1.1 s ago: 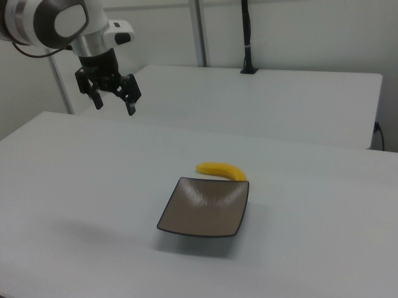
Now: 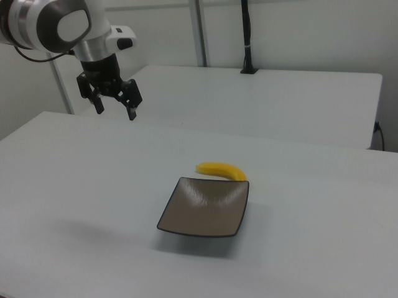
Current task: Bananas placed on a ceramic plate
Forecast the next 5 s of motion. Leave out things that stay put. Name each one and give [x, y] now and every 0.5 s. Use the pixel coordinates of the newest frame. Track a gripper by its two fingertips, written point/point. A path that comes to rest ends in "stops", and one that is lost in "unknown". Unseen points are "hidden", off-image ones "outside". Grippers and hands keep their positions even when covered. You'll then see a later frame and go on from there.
yellow banana: [224, 171] [224, 171] [224, 171] [224, 171] [224, 171] [224, 171] [224, 171] [224, 172] [225, 172] [226, 161] [217, 149]
gripper: [132, 117]/[102, 112] [139, 127]/[119, 114] [161, 133]/[159, 114] [190, 139]/[199, 117] [209, 144]/[220, 121] [217, 158]/[228, 135] [221, 169]/[232, 146] [225, 177]/[235, 155] [230, 176]/[234, 166] [231, 173]/[234, 165] [229, 140]/[232, 131]

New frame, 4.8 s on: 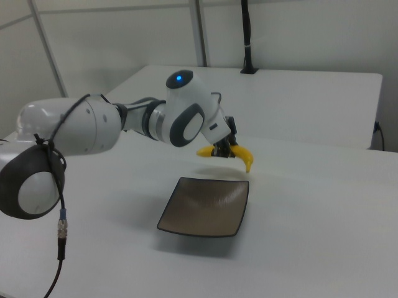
yellow banana: [227, 154] [204, 141] [180, 128] [177, 167] [190, 187] [204, 204] [206, 208] stops
gripper: [232, 156]/[235, 147] [217, 125]/[219, 116] [186, 132]/[184, 124] [179, 169]/[173, 165] [188, 196]/[181, 193] [206, 208]/[199, 205] [209, 210]/[202, 207] [211, 210]/[203, 206] [215, 202]/[196, 195] [163, 156]/[145, 145] [127, 132]/[108, 124]

